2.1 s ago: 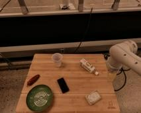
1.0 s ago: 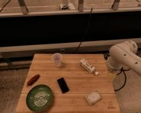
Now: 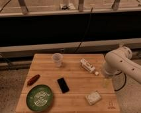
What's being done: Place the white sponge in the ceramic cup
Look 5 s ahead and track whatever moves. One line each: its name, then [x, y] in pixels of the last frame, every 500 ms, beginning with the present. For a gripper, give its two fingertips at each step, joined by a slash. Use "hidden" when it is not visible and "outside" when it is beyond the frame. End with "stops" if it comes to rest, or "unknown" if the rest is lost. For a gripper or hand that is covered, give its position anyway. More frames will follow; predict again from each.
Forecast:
white sponge: [93, 98] [93, 98] [93, 98] [93, 98] [93, 98] [93, 98] [93, 98] [93, 98] [93, 98] [94, 97] [94, 94]
robot's right gripper: [103, 86]/[98, 70] [98, 92]/[93, 76] [96, 97]/[89, 80] [93, 101]/[87, 84] [93, 103]/[88, 86] [93, 105]/[87, 88] [93, 107]/[87, 90] [94, 108]/[88, 92] [92, 104]/[89, 97] [91, 99]/[90, 98] [90, 95]/[90, 94]

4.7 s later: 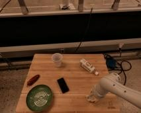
white sponge: [94, 97] [94, 92] [92, 86] [89, 80] [86, 76] [81, 72] [77, 68] [73, 64] [68, 60] [64, 58] [61, 57]
robot's right gripper: [91, 98]/[90, 97] [90, 93]/[90, 92] [88, 87]/[88, 86] [84, 83]/[84, 82] [82, 77]/[82, 76] [79, 74]/[79, 73] [74, 70]/[73, 69] [68, 65]/[67, 65] [63, 62]/[63, 61] [60, 60]/[59, 59] [58, 59]/[58, 58]

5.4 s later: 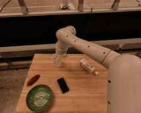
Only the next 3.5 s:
white sponge: [61, 56] [60, 56] [60, 56] [59, 56] [59, 56] [59, 56] [59, 57] [58, 58]
robot's right gripper: [58, 58]/[57, 58] [57, 58]/[57, 57] [57, 58]/[57, 57] [57, 58]/[56, 57] [57, 59]/[56, 55] [58, 61]/[55, 54] [58, 60]/[55, 53] [59, 63]/[54, 50]

